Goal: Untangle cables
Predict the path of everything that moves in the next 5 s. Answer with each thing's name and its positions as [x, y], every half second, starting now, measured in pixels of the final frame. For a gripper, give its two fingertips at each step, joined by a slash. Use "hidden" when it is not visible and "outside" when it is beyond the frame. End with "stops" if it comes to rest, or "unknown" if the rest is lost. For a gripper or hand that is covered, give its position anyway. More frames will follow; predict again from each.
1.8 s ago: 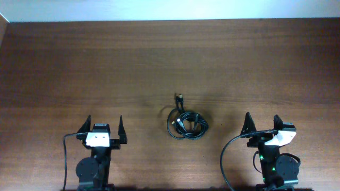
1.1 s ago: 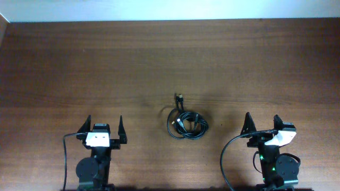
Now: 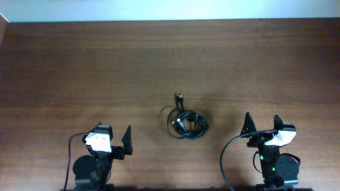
black cable: [187, 122] [187, 122] [187, 122] [187, 122] [187, 122] [187, 122] [188, 122] [188, 126] [193, 133] [199, 137] [205, 137]
thick black cable: [189, 124] [189, 124] [189, 124] [189, 124] [189, 124] [189, 124] [190, 124] [189, 127] [194, 133] [201, 136] [207, 136]
thin black cable: [190, 125] [190, 125] [190, 125] [190, 125] [190, 125] [190, 125] [191, 125] [190, 128] [195, 134] [201, 137] [207, 137]
robot's left gripper: [102, 123]/[129, 126] [101, 121]/[129, 123] [118, 122]/[142, 127] [118, 123]/[140, 125] [116, 122]/[137, 119] [115, 123]/[137, 119] [166, 127]/[186, 127] [180, 126]/[181, 126] [182, 135]/[182, 135] [201, 135]/[201, 135] [197, 134]/[198, 134]

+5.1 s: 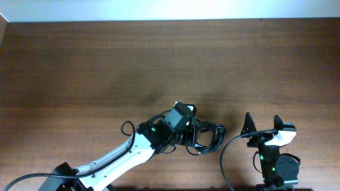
black cable: [206, 137] [199, 135] [197, 131] [202, 126] [198, 126] [190, 125] [188, 122] [171, 110] [178, 105] [187, 106] [189, 114]
thick black cable: [208, 136] [201, 135] [199, 131] [204, 126] [200, 126] [191, 126] [189, 122] [172, 110] [178, 106] [186, 106] [188, 113]
thin black cable: [208, 137] [201, 136] [199, 132] [204, 127] [200, 127] [191, 127] [189, 123] [172, 111] [178, 107] [186, 107] [188, 114]
robot's left gripper: [196, 135]/[196, 135] [186, 135]/[186, 135] [182, 125]/[183, 125] [196, 125]/[196, 125] [174, 107]/[174, 107] [155, 116]/[177, 114] [183, 130]/[184, 130] [146, 124]/[164, 114] [159, 131]/[169, 117] [177, 111]/[177, 110] [176, 118]/[177, 118]
robot's right gripper: [248, 113]/[274, 115] [248, 113]/[274, 115] [211, 146]/[220, 131] [217, 135]/[218, 134] [230, 129]/[230, 129] [216, 123]/[226, 123] [217, 126]/[227, 128] [215, 130]/[225, 129] [217, 130]/[229, 131] [215, 134]/[223, 132] [185, 134]/[193, 129]

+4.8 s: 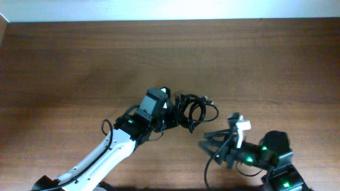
black cable: [194, 111] [181, 118] [170, 110] [154, 106] [150, 113] [153, 108] [164, 99] [175, 99] [186, 110] [185, 112] [172, 101]
thick black cable: [193, 110] [181, 118] [170, 109] [154, 105] [150, 112] [154, 107] [165, 99] [177, 99] [189, 114] [192, 121] [185, 114]
thin black cable: [193, 111] [181, 119] [170, 110] [154, 106] [150, 113] [154, 108] [166, 100] [176, 99] [187, 114] [192, 121] [185, 115]
robot's left gripper: [181, 115]/[181, 115] [170, 121]/[171, 121] [155, 107]/[155, 107] [145, 102]/[145, 102] [133, 127]/[143, 114] [142, 122]/[143, 121] [153, 104]/[154, 103] [170, 100]/[171, 101] [127, 100]/[146, 95] [173, 87]/[186, 107] [149, 71]/[149, 71]
robot's right gripper: [201, 142]/[205, 135] [177, 122]/[186, 119] [183, 118]/[183, 118] [190, 121]/[198, 119] [190, 121]/[203, 121] [191, 123]/[204, 125] [174, 115]/[187, 117] [195, 107]/[195, 107] [208, 94]/[208, 94] [199, 111]/[199, 111] [200, 101]/[208, 100]

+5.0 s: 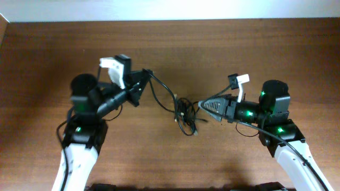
black cable: [173, 102] [148, 91] [129, 78] [130, 79] [139, 90] [147, 99] [144, 90] [166, 90] [164, 90] [165, 85] [167, 74]
thick black cable: [186, 115] [178, 102] [189, 97] [195, 98] [225, 101] [244, 105] [200, 117] [200, 117] [200, 117] [195, 112] [185, 103]
thin black cable: [187, 115] [178, 109] [188, 103] [190, 103] [221, 107] [242, 112] [203, 124] [203, 124] [203, 124] [198, 118] [186, 107]
robot's left gripper: [152, 72]/[152, 72] [125, 59]/[125, 59] [43, 57]/[43, 57] [83, 79]/[83, 79] [95, 87]/[95, 87] [70, 104]/[70, 104] [104, 84]/[105, 83] [125, 96]/[144, 88] [165, 80]/[180, 72] [182, 58]/[182, 58] [170, 26]/[170, 26]
robot's right gripper: [199, 104]/[205, 101] [171, 116]/[188, 111] [237, 116]/[245, 121] [199, 114]/[213, 115] [178, 102]/[180, 103] [247, 112]/[248, 113] [234, 112]/[244, 117] [216, 113]/[226, 113] [215, 115]/[226, 115] [216, 115]/[226, 115] [201, 115]/[215, 110]

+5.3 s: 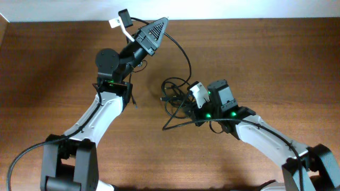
black cable: [169, 66] [123, 77] [74, 67] [52, 66] [50, 72] [48, 65] [47, 61] stops
thick black cable: [178, 97] [207, 109] [209, 109] [209, 109] [209, 109] [209, 109] [209, 109] [209, 109] [208, 107] [204, 97] [195, 91]
thin black cable: [178, 99] [206, 115] [207, 115] [207, 115] [207, 115] [207, 115] [207, 115] [207, 115] [205, 114] [199, 111] [212, 121]
robot's left gripper: [167, 20]/[167, 20] [119, 32]/[119, 32] [63, 18]/[63, 18] [48, 47]/[48, 47] [41, 69]/[59, 58] [81, 35]/[97, 27] [145, 106]/[173, 105] [198, 133]/[212, 116] [191, 116]/[198, 103] [192, 81]/[192, 81] [183, 68]/[183, 68]
robot's right gripper: [184, 109]/[187, 107] [224, 113]/[240, 113] [216, 126]/[235, 126] [216, 130]/[235, 132] [211, 131]/[230, 132] [207, 129]/[227, 128] [248, 133]/[275, 137] [243, 133]/[268, 142] [235, 136]/[260, 141] [225, 125]/[240, 134] [214, 104]/[214, 104]

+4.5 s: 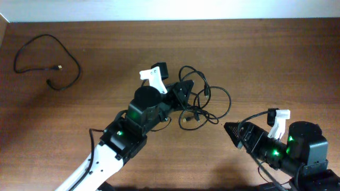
thick black cable: [204, 97] [195, 91] [149, 84] [164, 101] [161, 92] [147, 85] [132, 81] [110, 61] [122, 56] [119, 52] [112, 49]
thin black cable: [199, 111] [212, 121] [174, 92] [184, 130] [184, 134] [209, 127] [240, 121] [233, 121] [229, 121] stops
robot's left gripper: [192, 81]/[192, 81] [183, 68]/[183, 68] [120, 80]/[120, 80] [158, 71]/[158, 71] [141, 55]/[141, 55] [128, 58]/[128, 58] [110, 54]/[110, 54] [88, 36]/[88, 36] [96, 33]/[96, 33] [83, 14]/[83, 14] [126, 28]/[148, 34]
robot's right gripper: [225, 125]/[240, 134] [214, 104]/[214, 104] [264, 85]/[267, 86] [212, 96]/[228, 99] [187, 112]/[204, 122] [239, 85]/[239, 86] [274, 91]/[274, 91] [228, 109]/[230, 110] [228, 107]/[230, 108] [227, 106]/[230, 108] [239, 82]/[257, 89]

